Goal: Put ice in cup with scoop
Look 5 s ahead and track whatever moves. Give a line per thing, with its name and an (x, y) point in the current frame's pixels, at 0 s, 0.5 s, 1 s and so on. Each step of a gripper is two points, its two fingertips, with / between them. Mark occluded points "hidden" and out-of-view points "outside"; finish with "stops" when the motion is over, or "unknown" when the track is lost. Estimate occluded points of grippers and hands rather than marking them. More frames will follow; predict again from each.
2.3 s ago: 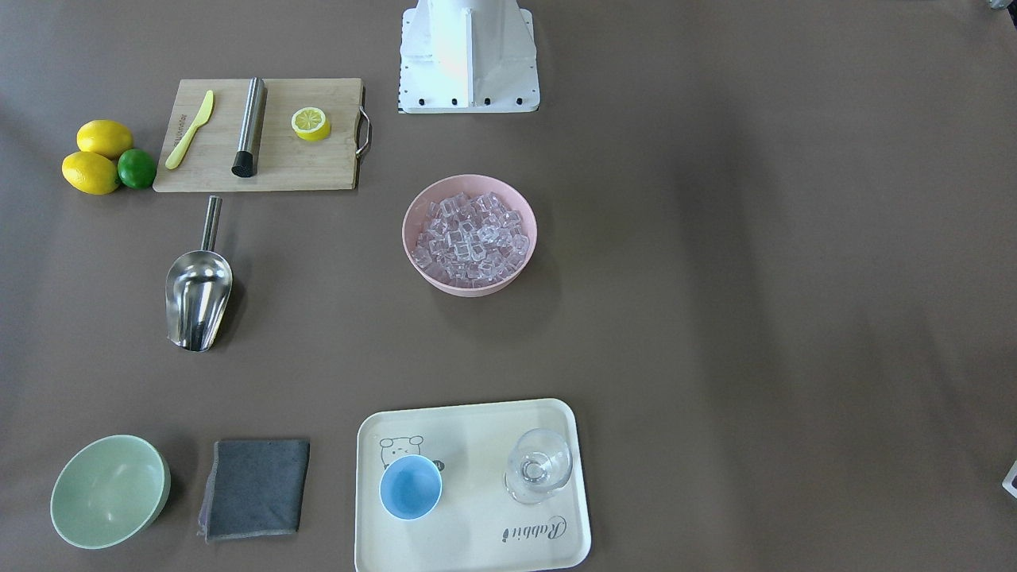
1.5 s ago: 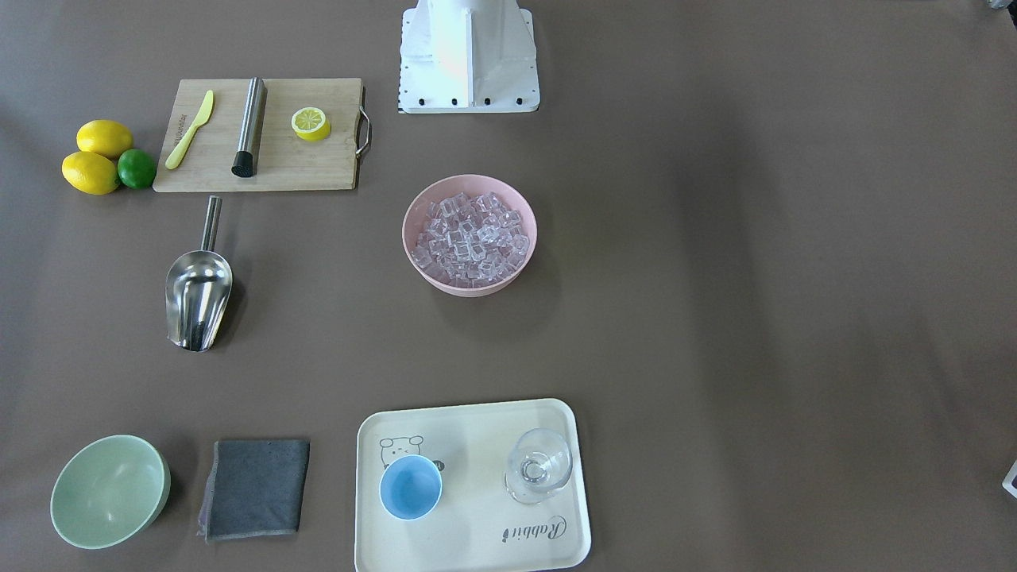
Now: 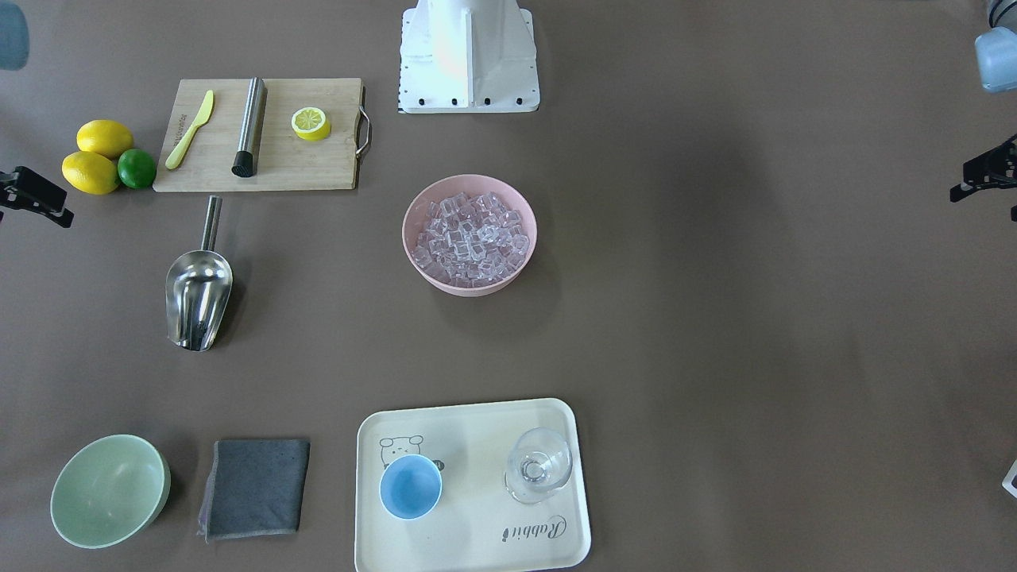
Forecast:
metal scoop: (200, 286) (200, 286) (200, 286) (200, 286) (200, 286) (200, 286) (199, 285) (201, 281) (221, 246) (246, 230) (276, 232)
left gripper: (70, 224)/(73, 213) (133, 227)/(138, 213) (196, 230)/(203, 213) (254, 232)/(262, 213) (245, 235)/(253, 214) (237, 235)/(244, 216) (228, 234)/(235, 218) (220, 230)/(226, 216) (208, 194)/(220, 185) (211, 183)/(224, 176) (229, 197)/(240, 187)
right gripper: (952, 199)/(1012, 218) (857, 188)/(906, 220) (761, 177)/(799, 222) (667, 168)/(693, 224) (587, 176)/(601, 227) (559, 191)/(571, 240) (548, 207)/(561, 257) (538, 222)/(550, 272) (533, 220)/(538, 271) stops

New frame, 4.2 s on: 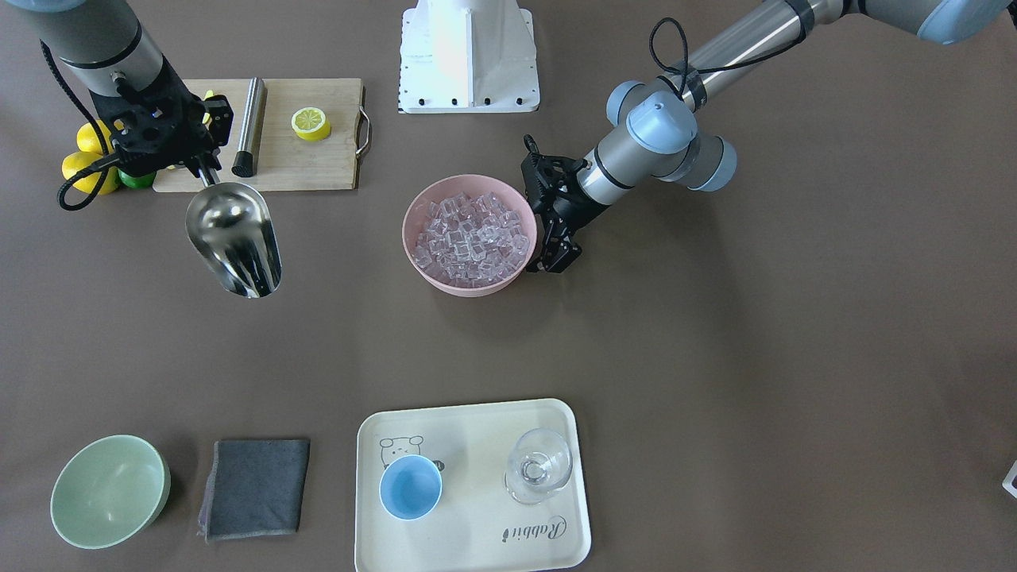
metal scoop: (230, 229) (260, 231) (290, 233) (319, 233) (336, 207) (352, 181) (364, 188) (376, 198) (389, 208) (404, 218) (418, 228)
left gripper: (202, 176)/(216, 170) (220, 190)/(232, 181) (238, 204)/(248, 193) (255, 214)/(263, 202) (270, 194)/(277, 180) (285, 174)/(290, 158) (298, 180)/(303, 164) (310, 186)/(316, 170) (322, 196)/(328, 180) (334, 207)/(340, 191) (347, 218)/(352, 203)

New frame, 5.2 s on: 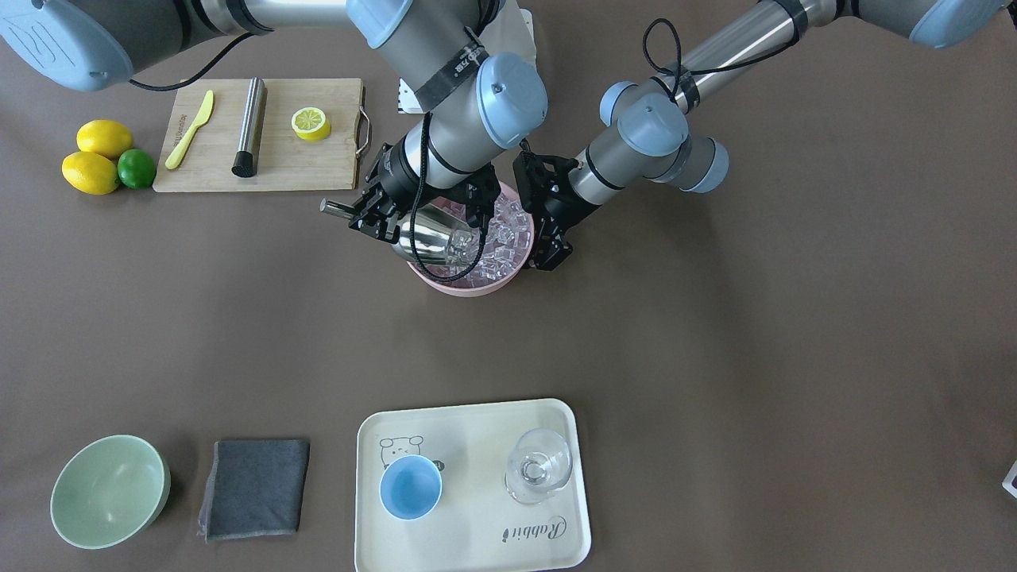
metal scoop: (423, 232) (430, 242) (430, 245) (428, 246) (424, 244) (416, 236) (414, 234) (414, 235) (403, 237) (382, 241) (362, 245)
clear ice cube: (461, 243) (468, 255) (471, 259) (473, 258) (471, 256) (463, 251) (459, 251) (457, 253) (446, 257) (430, 263) (413, 268)
left gripper: (351, 222)/(356, 207) (362, 236)/(367, 220) (366, 240)/(370, 224) (367, 241)/(370, 225) (362, 238)/(365, 222) (344, 227)/(347, 212) (335, 223)/(339, 207) (330, 221)/(334, 206) (315, 223)/(320, 208) (294, 228)/(299, 213) (273, 232)/(278, 218)
right gripper: (524, 216)/(529, 267) (524, 216)/(533, 267) (527, 221)/(533, 273) (530, 229)/(533, 281) (530, 236)/(531, 289) (523, 240)/(526, 294) (519, 241)/(522, 295) stops

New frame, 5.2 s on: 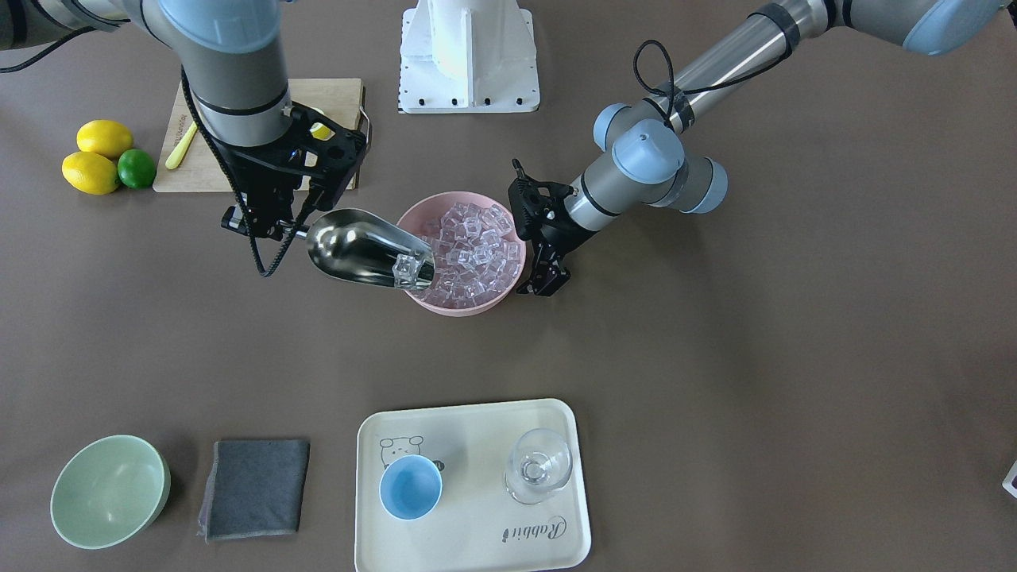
metal scoop: (354, 246) (316, 305) (278, 363) (294, 387) (316, 405) (330, 408) (342, 399) (348, 387) (346, 378) stops
clear ice cube: (407, 270) (342, 312) (278, 354) hidden hidden hidden hidden hidden (381, 448) (388, 433) (392, 424)
left gripper: (265, 234)/(270, 219) (244, 275)/(253, 263) (222, 317)/(236, 306) (243, 340)/(258, 329) (269, 359)/(285, 348) (291, 359)/(307, 348) (306, 352)/(322, 341) (314, 343)/(329, 332) (313, 334)/(328, 323) (316, 334)/(332, 323) (308, 331)/(323, 320)
right gripper: (516, 238)/(518, 291) (548, 236)/(559, 290) (579, 234)/(599, 289) (658, 241)/(694, 294) (745, 249)/(798, 298) (884, 249)/(955, 276) (962, 224)/(995, 247) (1009, 207)/(1015, 229) outside outside outside

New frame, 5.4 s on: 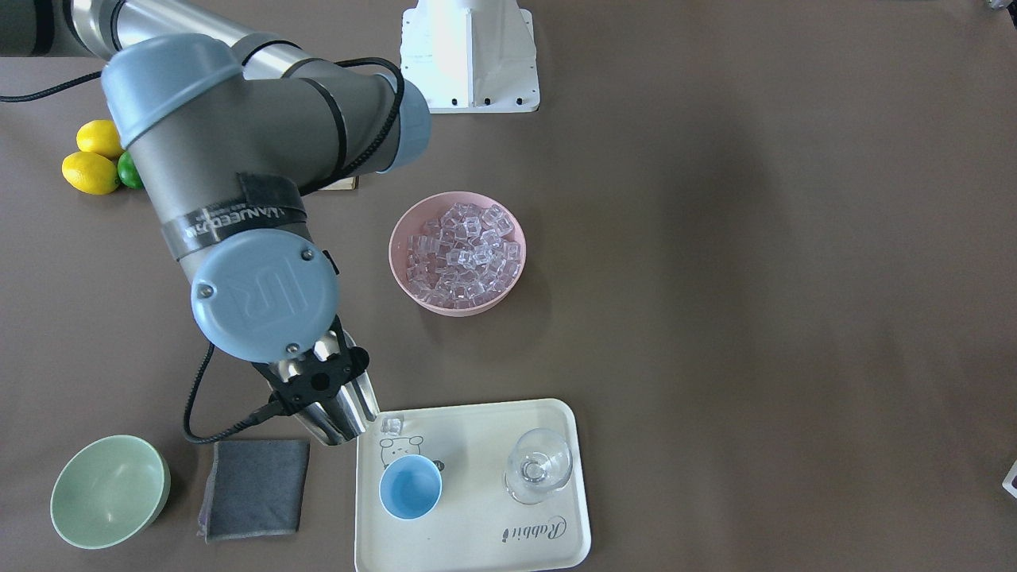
metal scoop: (326, 375) (237, 335) (148, 296) (100, 269) (126, 267) (142, 276) (158, 284) (168, 289) stops
left gripper: (288, 326)/(303, 315) (223, 279)/(235, 266) (159, 232)/(166, 218) (125, 202)/(128, 186) (145, 202)/(148, 188) (164, 215)/(167, 200) (182, 227)/(185, 213) (194, 235)/(197, 221) outside outside outside

